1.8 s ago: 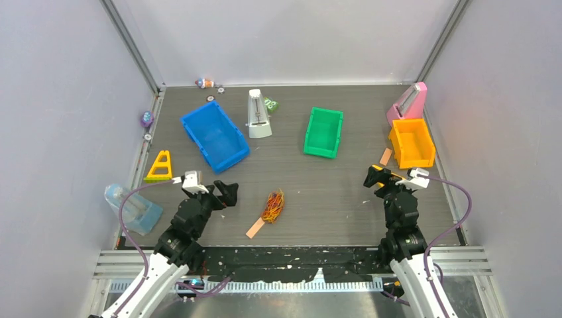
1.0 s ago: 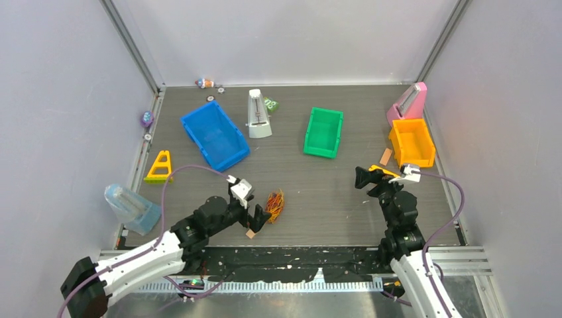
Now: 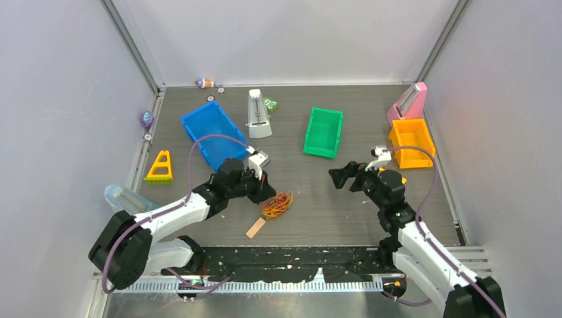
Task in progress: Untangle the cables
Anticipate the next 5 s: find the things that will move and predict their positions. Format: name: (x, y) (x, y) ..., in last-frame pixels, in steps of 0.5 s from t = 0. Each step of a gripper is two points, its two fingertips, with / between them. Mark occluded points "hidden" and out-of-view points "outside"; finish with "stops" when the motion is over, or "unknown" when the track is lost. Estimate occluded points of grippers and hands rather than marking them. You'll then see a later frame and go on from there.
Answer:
orange cable: (278, 204) (280, 201) (283, 196) (283, 185) (284, 177) (286, 174) (286, 171) (283, 168) (285, 170) (287, 175) (283, 179)
orange cable: (278, 205) (281, 202) (284, 197) (284, 186) (285, 178) (287, 175) (287, 172) (286, 170) (286, 173) (288, 178) (285, 181)
yellow cable: (278, 206) (280, 204) (283, 199) (282, 188) (283, 180) (285, 177) (284, 174) (282, 171) (283, 174) (286, 179) (282, 181)
purple cable: (278, 204) (280, 201) (283, 196) (283, 185) (284, 177) (286, 175) (286, 172) (285, 170) (286, 172) (287, 177) (284, 180)
robot's left gripper: (275, 192)/(275, 192) (268, 194)/(282, 206) (280, 199)/(281, 199) (283, 175)/(283, 176) (282, 174)/(283, 174) (286, 171)/(286, 171) (275, 165)/(275, 165) (264, 166)/(265, 166) (279, 169)/(279, 169) (282, 168)/(283, 168) (257, 164)/(275, 167)
robot's right gripper: (330, 170)/(350, 169) (303, 164)/(322, 158) (304, 165)/(323, 158) (315, 158)/(336, 156) (298, 168)/(315, 162) (287, 173)/(298, 168) (297, 162)/(298, 162) (311, 159)/(327, 158) (293, 169)/(309, 161) (287, 174)/(302, 164) (299, 164)/(319, 160)

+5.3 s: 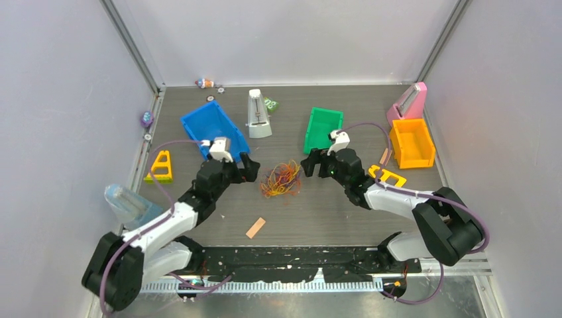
orange cable: (284, 181) (284, 181) (284, 181) (285, 182) (289, 177) (296, 169) (294, 180) (295, 183) (295, 183) (291, 181) (287, 178)
purple cable: (284, 180) (284, 180) (284, 181) (284, 182) (284, 176) (285, 167) (289, 180) (292, 183) (291, 183) (286, 182) (280, 180)
robot's left gripper: (235, 162)/(258, 162) (248, 159)/(271, 160) (268, 167)/(285, 172) (278, 177)/(286, 179) (267, 172)/(268, 172) (249, 165)/(250, 165) (267, 169)/(268, 169) (263, 164)/(279, 170) (285, 174)/(299, 181) (283, 178)/(284, 179) (279, 170)/(279, 170)
robot's right gripper: (302, 162)/(322, 159) (304, 163)/(324, 160) (298, 168)/(316, 163) (290, 178)/(299, 176) (303, 167)/(305, 167) (331, 158)/(333, 159) (310, 166)/(330, 164) (302, 169)/(314, 167) (301, 172)/(308, 170) (319, 167)/(320, 167) (322, 161)/(343, 163)

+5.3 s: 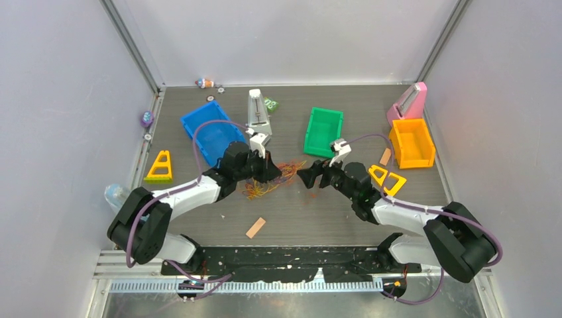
orange cable: (275, 177) (277, 176) (279, 166) (285, 167) (288, 171) (288, 174) (286, 174) (277, 167) (276, 175) (275, 177) (274, 171)
orange cable: (284, 177) (285, 177) (286, 173) (294, 174) (297, 177) (296, 179) (294, 179) (287, 174) (283, 182) stops
yellow cable: (270, 183) (272, 182) (278, 175) (293, 171) (300, 171) (298, 174) (296, 178) (291, 169) (285, 172) (284, 173) (293, 169)
purple cable: (276, 179) (277, 178) (278, 177) (286, 177) (290, 179) (287, 182) (285, 180) (282, 177) (290, 180) (291, 185) (289, 176)
robot's left gripper: (280, 171)/(281, 171) (285, 173)/(286, 173) (273, 164)/(274, 165) (259, 164)/(260, 164) (259, 165)/(274, 169) (278, 176)/(289, 179) (278, 176)/(279, 177) (255, 165)/(256, 165) (248, 167)/(263, 169) (258, 177)/(274, 181) (259, 178)/(260, 178)
robot's right gripper: (298, 171)/(315, 164) (286, 183)/(296, 173) (296, 163)/(297, 163) (330, 160)/(332, 160) (317, 164)/(339, 163) (295, 173)/(316, 169) (300, 172)/(311, 169) (325, 161)/(333, 162) (318, 168)/(343, 167) (291, 179)/(311, 171) (316, 173)/(319, 173)

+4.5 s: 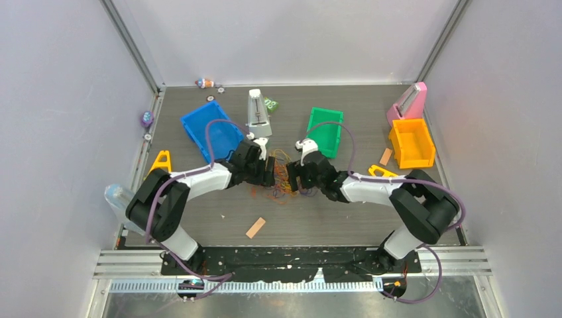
orange cable: (275, 177) (274, 171) (272, 173) (272, 179) (272, 180) (273, 175) (265, 158) (254, 140) (243, 134) (241, 154) (229, 161)
orange cable: (282, 184) (281, 180) (280, 181) (280, 185) (280, 185) (279, 184) (277, 188) (276, 194) (279, 195) (292, 191) (300, 189)
yellow cable: (284, 173) (293, 168) (286, 166) (284, 167) (284, 167) (284, 167) (283, 170) (281, 175) (288, 177) (308, 174) (319, 172)
purple cable: (291, 185) (289, 175) (295, 176) (305, 184) (306, 184) (299, 183) (290, 184) (283, 187) (286, 187) (309, 184) (319, 183)
robot's left gripper: (260, 178)/(274, 181) (258, 176)/(258, 176) (253, 171)/(266, 175) (248, 174)/(259, 177) (260, 185)/(263, 186) (265, 173)/(266, 173) (284, 165)/(284, 166) (280, 132)/(280, 132) (203, 96)/(204, 96) (205, 132)/(206, 132) (170, 151)/(171, 151)
robot's right gripper: (289, 180)/(309, 172) (321, 171)/(323, 171) (339, 164)/(357, 168) (308, 171)/(329, 165) (302, 176)/(322, 168) (288, 184)/(306, 170) (283, 192)/(297, 173) (271, 184)/(288, 168) (301, 168)/(314, 165) (323, 164)/(337, 164) (340, 165)/(354, 167)

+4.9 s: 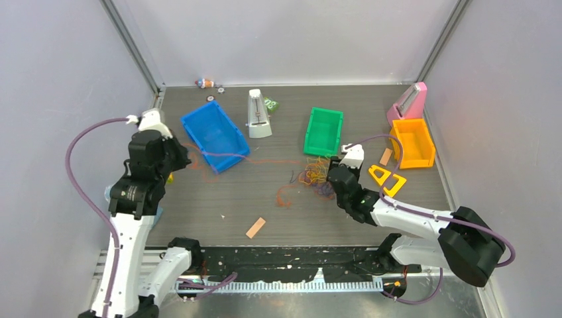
robot's left gripper: (185, 148)/(186, 148) (172, 151)/(173, 151) (197, 142)/(198, 142) (193, 107)/(193, 107) (194, 128)/(212, 118) (206, 140)/(229, 129) (243, 168)/(261, 156) (256, 173)/(273, 160) (264, 185)/(277, 171) (277, 174)/(278, 173) (270, 160)/(270, 160)
robot's right gripper: (334, 164)/(348, 166) (342, 166)/(355, 169) (330, 167)/(344, 167) (310, 169)/(323, 166) (302, 172)/(314, 167) (303, 172)/(315, 167) (303, 173)/(315, 168) (304, 171)/(316, 166) (307, 170)/(319, 166) (307, 169)/(320, 165) (297, 173)/(320, 165)

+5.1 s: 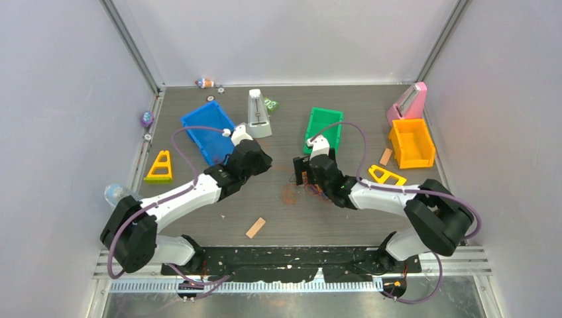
orange cable: (235, 156) (235, 149) (222, 141) (223, 135) (222, 130) (218, 134) stops
orange cable: (299, 189) (302, 189) (303, 188) (303, 188) (303, 188) (303, 188) (303, 188) (296, 191) (292, 196) stops
yellow cable: (314, 175) (313, 174) (312, 172) (312, 172) (312, 172) (312, 172) (312, 172) (303, 176) (297, 181) stops
purple cable: (314, 184) (310, 180) (312, 180) (312, 180) (312, 180) (312, 180) (312, 180) (305, 185) (301, 191) stops
robot's left gripper: (269, 158)/(270, 157) (238, 133)/(239, 133) (206, 125)/(207, 124) (202, 105)/(203, 104) (204, 99)/(204, 99) (202, 116)/(202, 115) (188, 138)/(208, 123) (224, 148)/(248, 144) (258, 168)/(278, 175) (269, 167)/(288, 176) (280, 175)/(296, 183)
robot's right gripper: (297, 170)/(321, 164) (315, 170)/(327, 168) (317, 170)/(327, 169) (316, 170)/(327, 169) (315, 170)/(326, 169) (315, 170)/(326, 169) (316, 170)/(326, 169) (307, 174)/(309, 174) (292, 175)/(309, 166) (309, 163)/(334, 159) (315, 162)/(339, 160)

